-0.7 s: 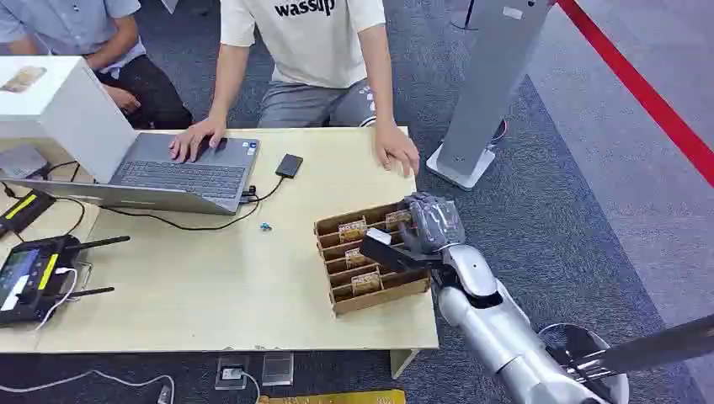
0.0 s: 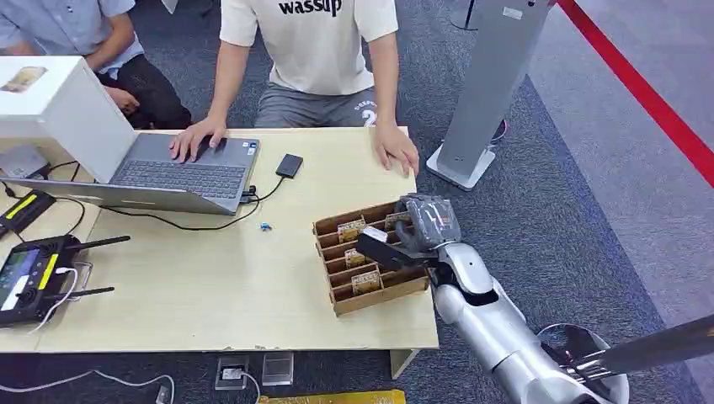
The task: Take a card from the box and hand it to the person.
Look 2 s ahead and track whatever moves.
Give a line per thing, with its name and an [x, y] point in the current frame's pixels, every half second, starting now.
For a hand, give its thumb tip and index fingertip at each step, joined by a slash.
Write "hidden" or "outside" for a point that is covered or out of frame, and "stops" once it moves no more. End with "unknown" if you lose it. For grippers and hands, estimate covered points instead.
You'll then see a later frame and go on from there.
brown cardboard box with dividers: [370, 256] [367, 250] [364, 242] stops
yellow printed card: [398, 221] [398, 211] [397, 198] [397, 163] [399, 140]
robot hand: [398, 225]/[399, 210] [399, 215]/[400, 201] [399, 202]/[402, 191] [405, 169]/[408, 158] [416, 156]/[418, 142]
human hand on the right: [387, 167]/[406, 175] [387, 160]/[402, 175] [386, 148]/[397, 173] [372, 155]/[386, 167] [385, 129]/[389, 147]

